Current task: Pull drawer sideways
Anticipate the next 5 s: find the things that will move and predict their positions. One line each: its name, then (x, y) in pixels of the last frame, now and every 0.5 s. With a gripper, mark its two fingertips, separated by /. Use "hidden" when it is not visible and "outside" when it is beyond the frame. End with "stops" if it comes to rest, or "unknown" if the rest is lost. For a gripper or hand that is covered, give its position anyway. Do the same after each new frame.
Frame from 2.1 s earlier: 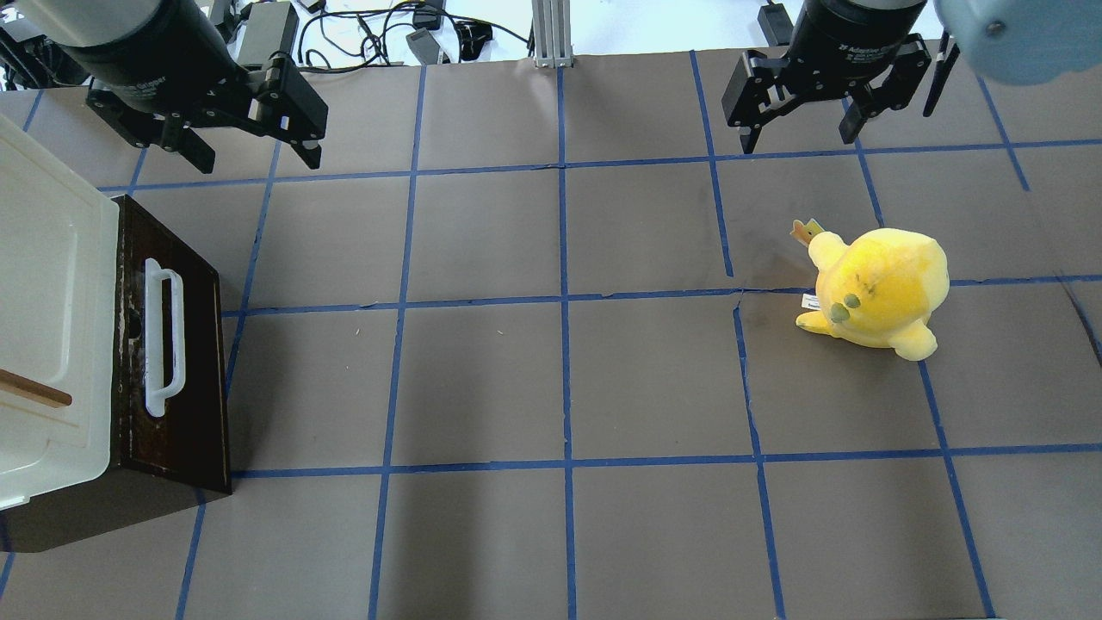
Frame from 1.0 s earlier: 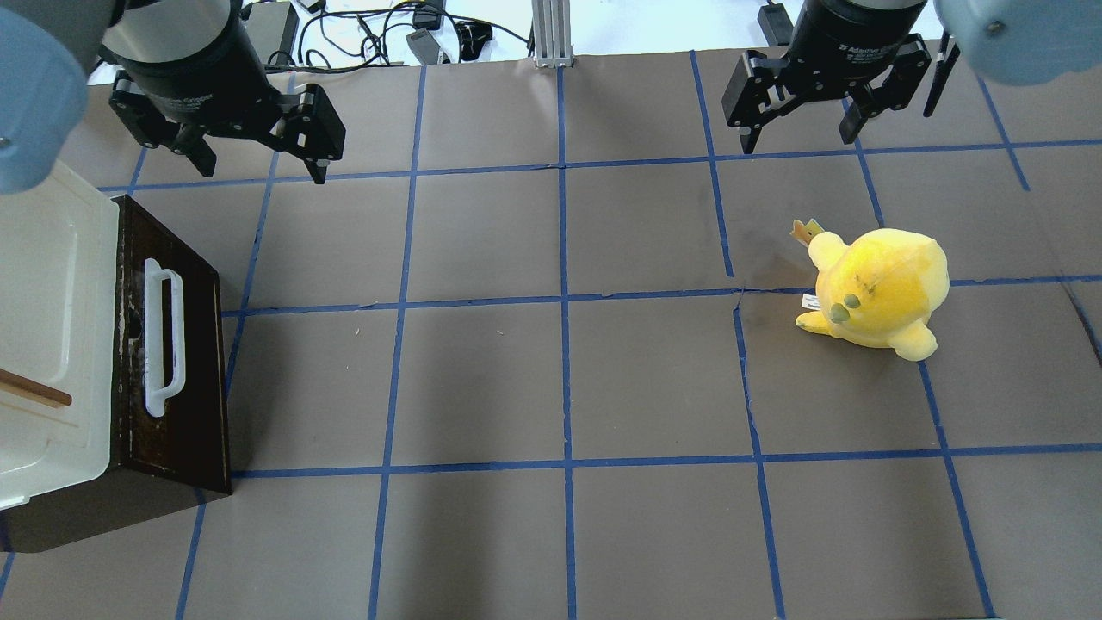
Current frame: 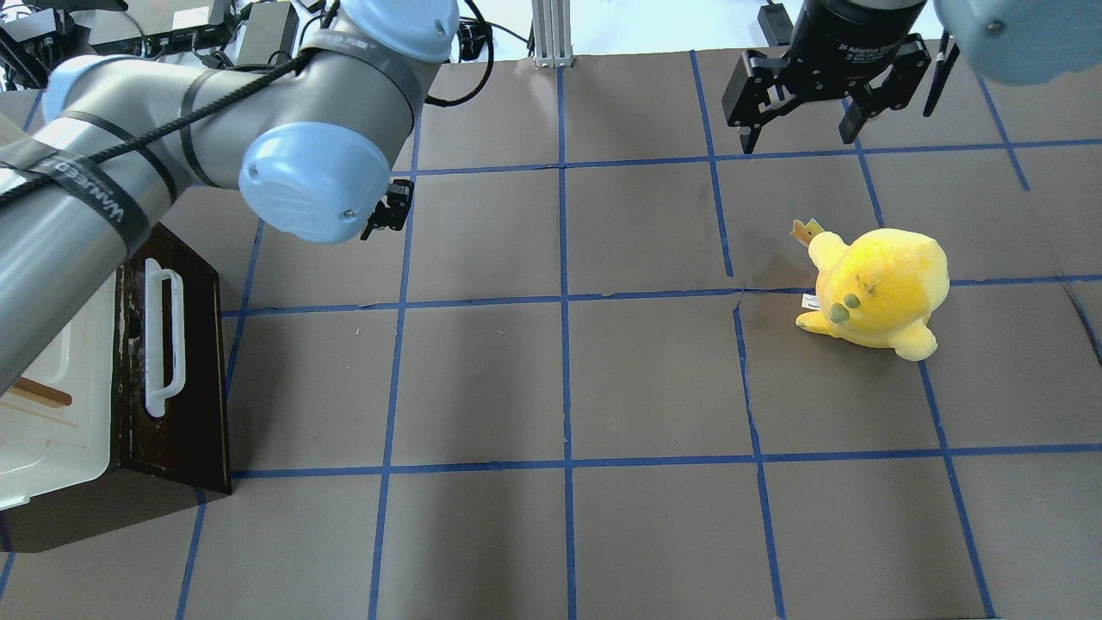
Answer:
robot's left gripper: (280, 210)/(360, 233) (244, 247)/(312, 281) (197, 274)/(257, 315) (159, 294)/(221, 337) (161, 295)/(220, 338) (160, 289)/(216, 332) (153, 288)/(203, 331) stops

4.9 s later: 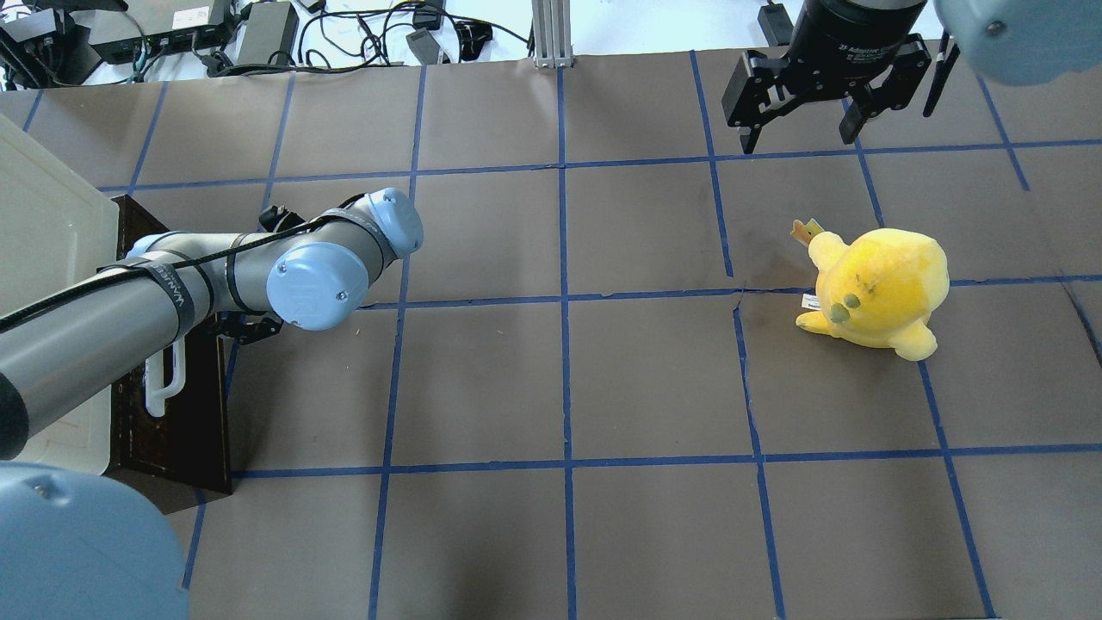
dark wooden drawer with white handle: (158, 341) (158, 341) (158, 341) (158, 341) (158, 341) (158, 341) (159, 341) (160, 339) (167, 338) (177, 336) (188, 336)
robot's left gripper: (153, 294)/(199, 334) (152, 299)/(199, 339) (142, 306)/(190, 344) (138, 305)/(186, 344) (144, 302)/(190, 340) (150, 310)/(183, 337) (160, 317)/(178, 331) (163, 313)/(180, 327) (177, 308)/(193, 322) (201, 305)/(216, 319) (231, 306)/(247, 320)

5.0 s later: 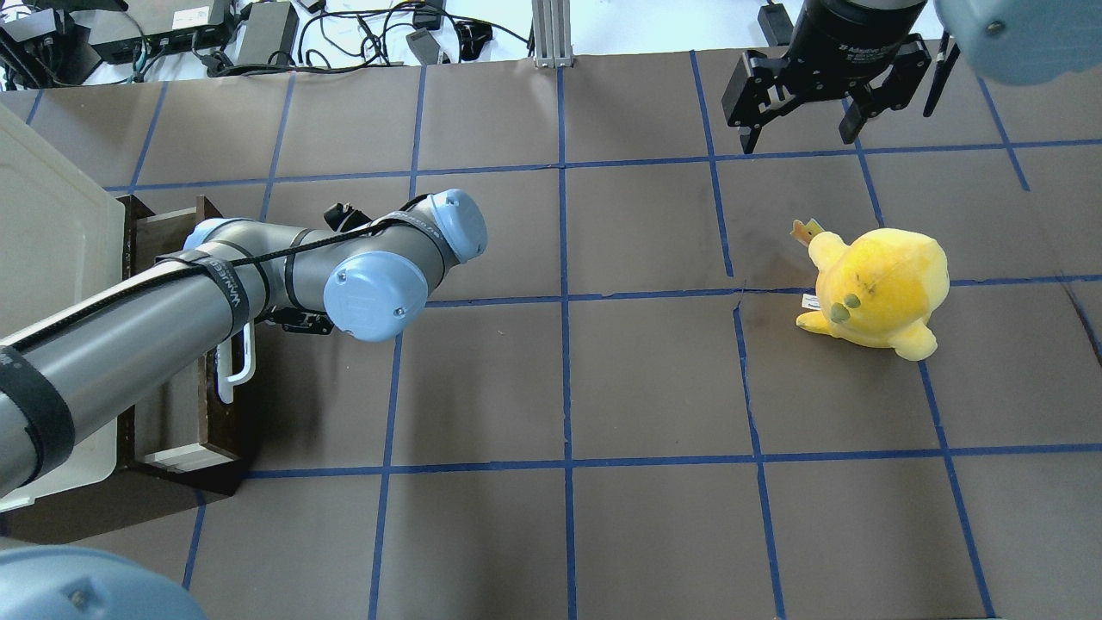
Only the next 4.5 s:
robot's left gripper: (232, 306)/(247, 320) (240, 307)/(256, 321) (244, 306)/(260, 320) (249, 302)/(266, 316) (251, 299)/(270, 314) (240, 281)/(292, 325) (290, 271)/(354, 307) (356, 249)/(435, 262) (312, 220)/(407, 219) (279, 215)/(375, 206)

